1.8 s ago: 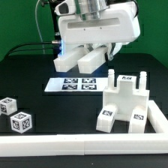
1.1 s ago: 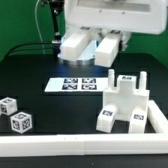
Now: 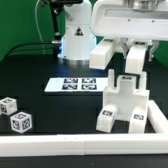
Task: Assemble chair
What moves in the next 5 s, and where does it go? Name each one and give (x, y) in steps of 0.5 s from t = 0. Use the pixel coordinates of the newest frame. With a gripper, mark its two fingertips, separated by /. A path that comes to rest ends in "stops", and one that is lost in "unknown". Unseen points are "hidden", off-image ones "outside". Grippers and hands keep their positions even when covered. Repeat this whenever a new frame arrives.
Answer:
white chair backrest: (122, 52) (126, 59) (128, 64) (125, 68) (123, 71) (118, 71) (113, 72) (113, 72) stops
white chair seat with legs: (124, 104) (124, 104) (123, 104) (121, 104) (120, 103) (115, 104) (111, 104) (111, 105) stops
gripper: (132, 59)/(145, 60) (140, 65)/(154, 66) (139, 69)/(152, 70) (136, 73)/(149, 74) (133, 77)/(146, 78) (130, 78)/(151, 80) (123, 77)/(154, 80) (121, 78)/(152, 81) (122, 71)/(153, 73) (120, 80)/(151, 82) (120, 80)/(151, 82)

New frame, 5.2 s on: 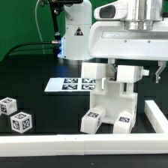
white chair backrest: (114, 73) (114, 73) (113, 76) (113, 81) (113, 85) (113, 85) (112, 88) stops
white chair seat with legs: (111, 106) (111, 107) (111, 107) (110, 106) (111, 106) (112, 107) (110, 109) stops
gripper: (120, 80)/(151, 82) (120, 80)/(152, 82) (116, 66)/(148, 67) (103, 59)/(135, 60) (102, 74)/(133, 76) (101, 80)/(133, 82) (98, 85)/(131, 87) (93, 72)/(127, 74) (86, 71)/(120, 72) (54, 78)/(85, 72) (31, 95)/(54, 84)

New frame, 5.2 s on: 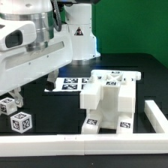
white cube nut with markers: (21, 122) (21, 122) (21, 122) (21, 122) (22, 120) (23, 117) (26, 108) (34, 100) (43, 98) (47, 97) (47, 97)
gripper: (24, 103)/(48, 91) (12, 115)/(36, 102) (3, 118)/(28, 105) outside/(25, 107) (5, 126)/(30, 113) (9, 123)/(24, 116) (18, 106)/(30, 104) (26, 97)/(38, 97) (42, 95)/(52, 96) (43, 93)/(53, 94) (40, 94)/(61, 94)

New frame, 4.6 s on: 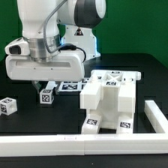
white cube nut with markers: (47, 97) (47, 97) (47, 97) (47, 97) (47, 97) (47, 97) (47, 97) (47, 97) (47, 97) (45, 88) (44, 79)
gripper: (43, 94)/(53, 94) (43, 93)/(63, 94) (46, 93)/(68, 95) (45, 93)/(68, 94) (39, 79)/(62, 79) (33, 80)/(57, 80) (22, 85)/(47, 86) (33, 92)/(56, 95) (35, 94)/(57, 96) (39, 94)/(53, 96) (40, 88)/(50, 88)

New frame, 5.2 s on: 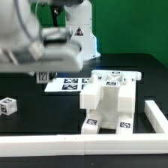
white cube nut with markers: (43, 76) (63, 63) (82, 53) (102, 52) (122, 52) (126, 61) (127, 69) (127, 67) (130, 69) (130, 73) (128, 74)
gripper: (40, 75)/(51, 75) (40, 69)/(52, 68) (83, 54)/(97, 53) (94, 57)/(107, 56) (118, 54)/(133, 54) (121, 69)/(136, 70) (119, 70)/(133, 71) (120, 69)/(134, 69) (123, 72)/(137, 72) (122, 76)/(136, 76) (122, 76)/(136, 76)

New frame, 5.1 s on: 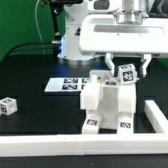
gripper: (122, 76)/(136, 77) (113, 76)/(144, 77) (118, 67)/(150, 66) (112, 71)/(145, 69) (116, 72)/(136, 72) (120, 71)/(133, 72) (121, 71)/(133, 73) (126, 71)/(131, 74) (124, 69)/(135, 75) (116, 71)/(144, 74) (117, 74)/(144, 74)

